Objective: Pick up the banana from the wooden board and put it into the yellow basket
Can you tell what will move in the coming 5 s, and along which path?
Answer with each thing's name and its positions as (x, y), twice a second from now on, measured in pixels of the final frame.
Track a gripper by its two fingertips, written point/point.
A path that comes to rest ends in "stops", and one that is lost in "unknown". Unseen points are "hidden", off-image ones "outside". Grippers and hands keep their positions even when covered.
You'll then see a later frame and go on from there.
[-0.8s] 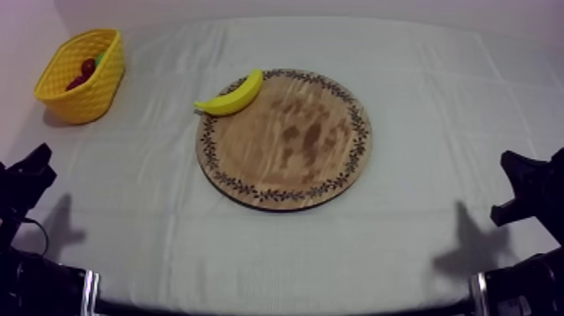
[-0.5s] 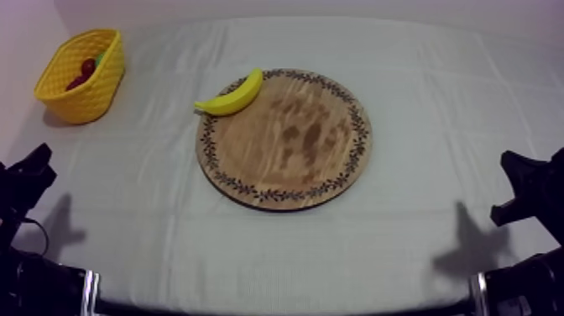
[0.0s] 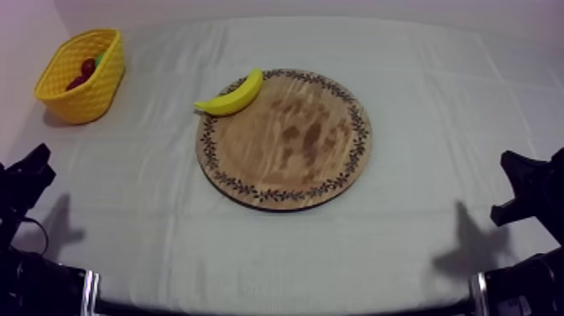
yellow banana: (235, 98) (235, 98) (235, 98) (235, 98) (235, 98) (235, 98) (235, 98) (236, 100) (231, 96) (176, 50) (100, 9)
robot's left gripper: (45, 150)/(46, 150) (45, 154)/(45, 154) (47, 116)/(47, 116) (88, 48)/(88, 48) (167, 29)/(167, 29) (194, 31)/(222, 43) (196, 64)/(230, 82) (212, 93)/(242, 112) (226, 105)/(240, 113) (181, 55)/(198, 61) (84, 11)/(101, 12)

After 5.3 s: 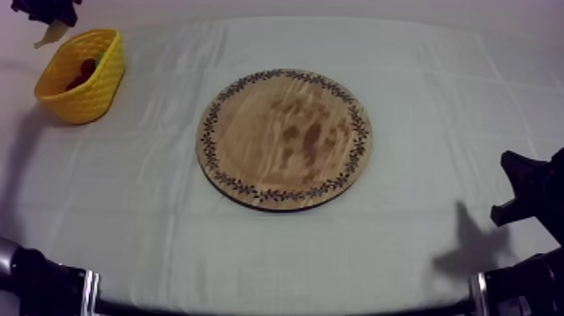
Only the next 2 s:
yellow banana: (63, 14) (91, 82) hidden hidden hidden
robot's left gripper: (53, 23)/(70, 22) (32, 35)/(68, 31) (14, 41)/(45, 33) (9, 63)/(13, 62) (33, 125)/(34, 125)

